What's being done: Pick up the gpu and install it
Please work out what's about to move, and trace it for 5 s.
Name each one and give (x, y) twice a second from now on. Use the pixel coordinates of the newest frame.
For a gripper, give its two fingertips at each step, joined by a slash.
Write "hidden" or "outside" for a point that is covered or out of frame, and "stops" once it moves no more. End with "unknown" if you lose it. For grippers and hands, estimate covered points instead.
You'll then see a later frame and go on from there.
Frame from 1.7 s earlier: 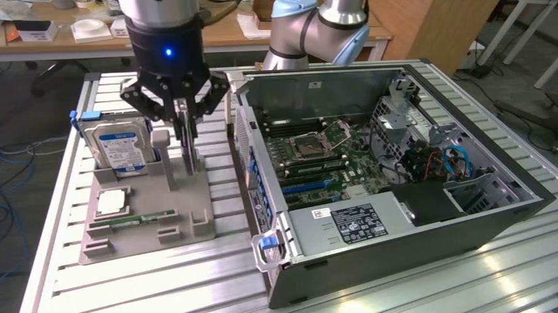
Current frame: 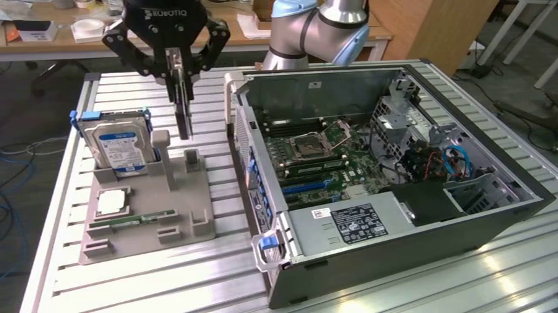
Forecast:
graphics card: (180, 97) (196, 97) (212, 96) (228, 96) (245, 95) (262, 93) (276, 92) (292, 91) (306, 90) (317, 89) (325, 88)
black Robotiq gripper: (174, 102)/(189, 100) (189, 100)/(203, 99) (205, 99)/(218, 98) (220, 97)/(232, 96) (236, 96)/(248, 95) (252, 94)/(265, 94) (268, 94)/(279, 93) (284, 92)/(295, 91) (298, 91)/(309, 90) (310, 90)/(320, 90) (317, 90)/(327, 89)

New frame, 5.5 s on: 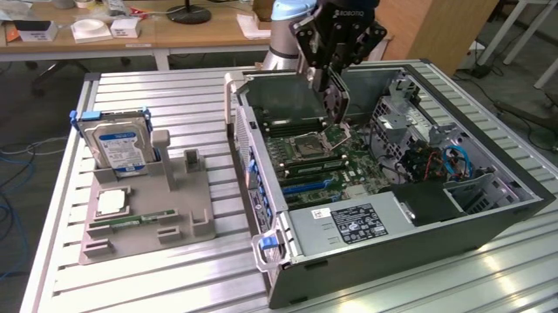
graphics card: (332, 88) (338, 87) (344, 87) (349, 86) (354, 86) (354, 86) (354, 86) (353, 86) stops
black Robotiq gripper: (323, 90)/(334, 89) (329, 90)/(339, 88) (334, 90)/(344, 88) (340, 89)/(350, 87) (344, 89)/(354, 87) stops

